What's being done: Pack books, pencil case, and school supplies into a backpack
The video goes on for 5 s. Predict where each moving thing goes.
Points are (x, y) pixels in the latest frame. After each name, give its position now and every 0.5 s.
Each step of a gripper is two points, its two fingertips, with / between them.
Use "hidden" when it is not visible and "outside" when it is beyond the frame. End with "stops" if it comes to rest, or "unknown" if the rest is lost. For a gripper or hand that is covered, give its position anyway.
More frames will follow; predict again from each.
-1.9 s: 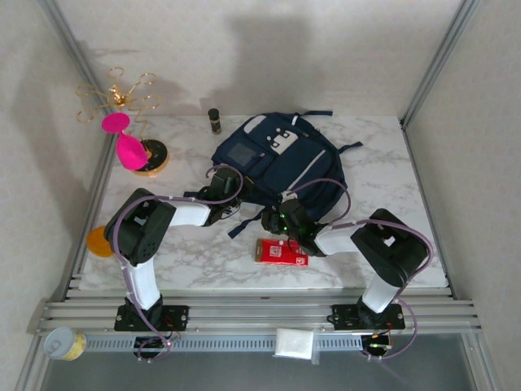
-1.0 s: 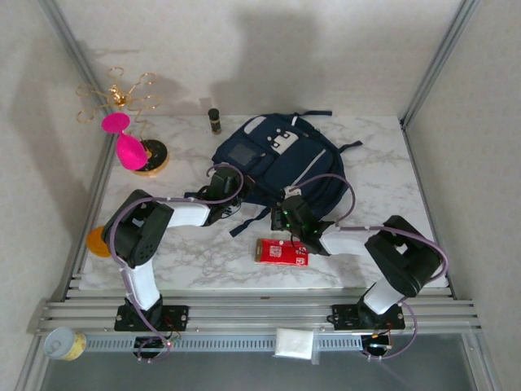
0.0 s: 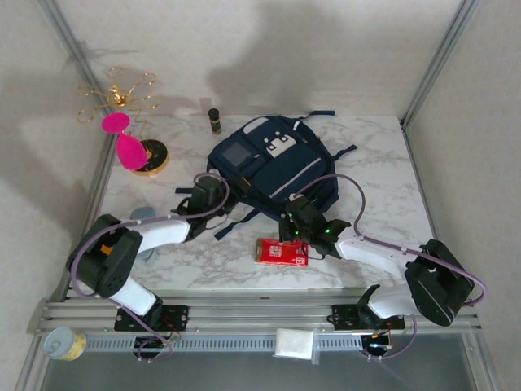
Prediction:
navy blue backpack: (275, 167) (275, 167) (268, 169) (258, 173) (259, 172) (259, 172) (260, 172) (262, 172) (260, 171) (247, 177) (246, 176)
left gripper: (246, 181)/(247, 191) (260, 197)/(259, 207) (252, 200)/(251, 209) (230, 195)/(230, 201) (228, 199)/(229, 206) (226, 204)/(228, 211) (234, 206)/(236, 213) (256, 203)/(257, 210) (252, 207)/(253, 213) (209, 200)/(211, 206) (222, 206)/(224, 213)
right gripper: (282, 223)/(283, 216) (282, 223)/(283, 216) (287, 222)/(288, 215) (296, 221)/(296, 213) (296, 220)/(297, 212) (297, 218)/(298, 211) (298, 217)/(299, 209) (300, 215)/(301, 208) (302, 216)/(303, 209) (289, 213)/(290, 206) (289, 213)/(290, 205)

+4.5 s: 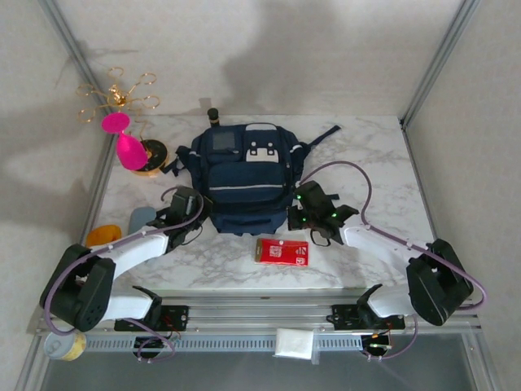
navy blue backpack: (247, 177) (246, 176) (246, 176) (244, 176) (240, 178) (240, 178) (238, 177) (236, 176) stops
left gripper: (209, 200)/(211, 206) (222, 206)/(224, 213) (235, 213)/(237, 219) (228, 215)/(230, 221) (199, 206)/(200, 213) (232, 211)/(226, 227) (224, 212)/(219, 225) (215, 213)/(212, 223) (207, 213)/(204, 221) stops
right gripper: (289, 213)/(290, 206) (289, 213)/(290, 205) (289, 212)/(290, 205) (288, 212)/(289, 204) (287, 211)/(288, 204) (287, 212)/(288, 205) (291, 207)/(293, 197) (296, 202)/(298, 189) (301, 197)/(304, 181) (286, 204)/(290, 192) (271, 211)/(276, 203)

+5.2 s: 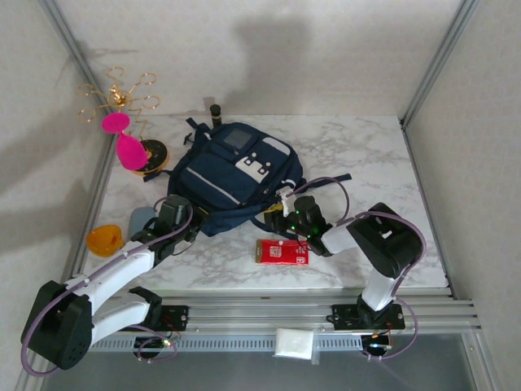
left gripper: (205, 212)/(204, 218) (206, 208)/(205, 217) (207, 204)/(206, 215) (210, 199)/(209, 212) (220, 193)/(219, 208) (230, 187)/(230, 203) (232, 187)/(231, 203) (235, 192)/(233, 204) (235, 198)/(233, 205) (236, 203)/(235, 210) (255, 203)/(253, 211)
right gripper: (265, 214)/(270, 208) (266, 207)/(270, 200) (267, 200)/(269, 191) (268, 192)/(269, 183) (271, 181)/(273, 174) (274, 171)/(276, 165) (262, 170)/(264, 164) (258, 165)/(260, 159) (259, 164)/(261, 159) (269, 165)/(272, 158) (277, 172)/(279, 165)

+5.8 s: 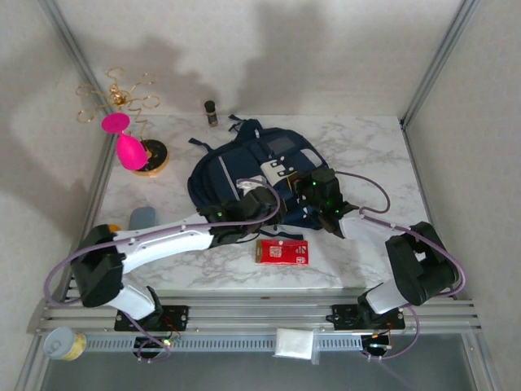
left gripper: (284, 203)/(282, 214) (297, 199)/(296, 209) (306, 194)/(305, 202) (304, 190)/(304, 198) (290, 195)/(290, 204) (297, 194)/(297, 203) (304, 189)/(305, 197) (299, 185)/(301, 193) (286, 190)/(286, 199) (272, 195)/(271, 205) (276, 196)/(275, 206)
right gripper: (289, 184)/(290, 175) (288, 183)/(290, 175) (288, 182)/(290, 174) (288, 180)/(291, 173) (289, 179)/(291, 172) (289, 178)/(291, 171) (289, 178)/(290, 171) (289, 176)/(290, 168) (291, 167)/(292, 160) (294, 159)/(295, 151) (300, 190)/(290, 170)

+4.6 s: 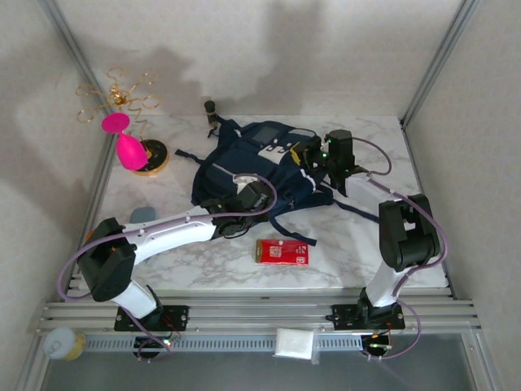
navy blue backpack: (260, 169) (259, 170) (260, 171) (266, 173) (271, 175) (276, 176) (276, 176) (276, 175) (278, 176) (284, 177) (289, 178)
right gripper: (293, 155)/(294, 147) (296, 193)/(288, 174) (283, 205)/(282, 188) (287, 205)/(282, 188) (291, 205)/(282, 187) (293, 204)/(281, 186) (287, 200)/(279, 185) (281, 196)/(276, 185) (277, 193)/(274, 184) stops

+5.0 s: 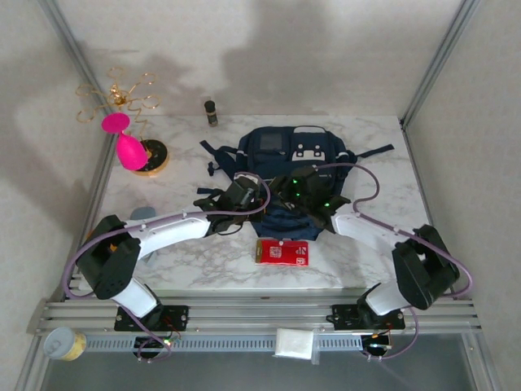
blue-grey pencil case: (142, 233) (142, 233) (142, 233) (142, 233) (142, 233) (142, 233) (143, 234) (147, 243) (149, 251) (151, 252) (160, 241)
left gripper: (265, 200)/(265, 209) (248, 183)/(248, 191) (243, 171)/(243, 178) (219, 178)/(220, 190) (189, 186)/(192, 199) (167, 189)/(173, 203) (161, 195)/(169, 208) (164, 206)/(172, 217) (168, 214)/(175, 224) (169, 219)/(177, 228) (171, 213)/(179, 221)
right gripper: (275, 193)/(273, 184) (279, 176)/(277, 168) (282, 170)/(279, 163) (267, 189)/(266, 177) (234, 224)/(232, 212) (213, 241)/(211, 230) (215, 241)/(213, 230) (219, 240)/(216, 229) (224, 240)/(222, 229) (227, 241)/(225, 229) (230, 237)/(228, 226)

